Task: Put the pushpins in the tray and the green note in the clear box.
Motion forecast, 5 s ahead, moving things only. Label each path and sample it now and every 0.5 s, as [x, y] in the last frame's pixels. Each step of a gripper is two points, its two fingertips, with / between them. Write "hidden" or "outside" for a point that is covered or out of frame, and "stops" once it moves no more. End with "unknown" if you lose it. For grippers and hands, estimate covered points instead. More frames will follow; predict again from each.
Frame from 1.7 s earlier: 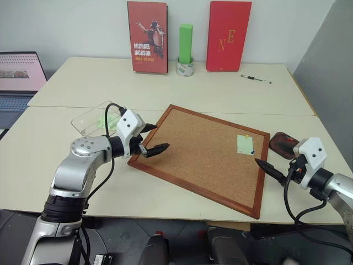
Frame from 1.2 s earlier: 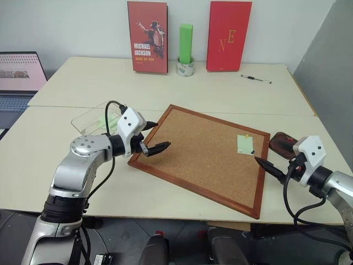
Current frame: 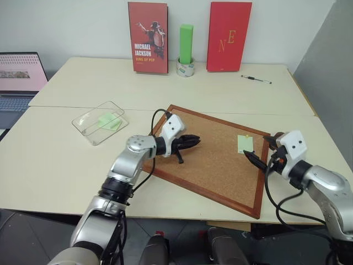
yellow pushpin: [247, 136] [247, 136] [247, 136] [247, 136] hidden [282, 144] hidden hidden hidden hidden hidden
left gripper: [200, 137]/[200, 141] [201, 141]/[202, 144] [202, 145]/[203, 147] stops
right gripper: [243, 150]/[263, 136] [244, 145]/[257, 135] [244, 140]/[250, 135] [245, 132]/[247, 130] [258, 130]/[260, 128] [280, 143]/[284, 137] [271, 144]/[278, 139] [262, 146]/[272, 140] [252, 149]/[262, 145] [251, 151]/[256, 148] [250, 151]/[253, 149]

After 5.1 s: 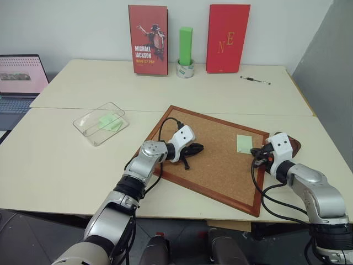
blue pushpin: [253, 152] [260, 137] [285, 146] hidden hidden hidden [285, 146] hidden hidden hidden hidden
green paper note: [245, 145] [244, 143] [244, 143] [244, 143] [244, 143] [244, 143] [244, 143] [243, 140] [240, 135] [238, 128] [226, 124]
left gripper: [204, 146]/[204, 148] [204, 146]/[205, 148] [204, 146]/[205, 148] [204, 146]/[205, 148] [204, 146]/[205, 148] [204, 146]/[205, 148] [205, 146]/[205, 148] [205, 146]/[205, 148] [205, 146]/[205, 148] [203, 125]/[208, 135] [213, 116]/[219, 132]
right gripper: [250, 151]/[253, 149] [258, 137]/[260, 135] [283, 147]/[285, 144] [277, 147]/[287, 140] [263, 148]/[275, 141] [248, 149]/[261, 143] [237, 151]/[249, 145] [239, 142]/[245, 138] [239, 130]/[240, 129] [236, 124]/[238, 122] [226, 119]/[227, 117]

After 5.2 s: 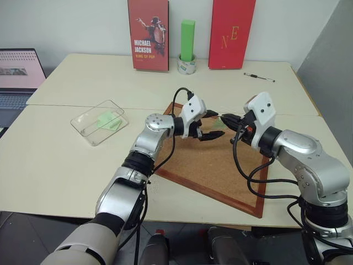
green paper note: [220, 123] [213, 123] [214, 122] [219, 126] [218, 125] [215, 124] [206, 119] [140, 100] [90, 107] [103, 121] [106, 124]
left gripper: [218, 114]/[225, 132] [218, 116]/[225, 128] [221, 125]/[222, 126] [222, 130]/[223, 131] [221, 129]/[222, 130] [218, 127]/[219, 129] [210, 121]/[212, 122] [142, 104]/[144, 105] [92, 111]/[93, 113] [93, 105]/[100, 112] [93, 96]/[109, 107]
right gripper: [220, 118]/[221, 115] [213, 118]/[215, 116] [213, 116]/[215, 114] [244, 104]/[245, 102] [288, 142]/[290, 139] [285, 146]/[287, 144] [279, 132]/[295, 123] [221, 124]/[233, 107] [183, 138]/[191, 120] [184, 145]/[192, 126] [187, 140]/[195, 122]

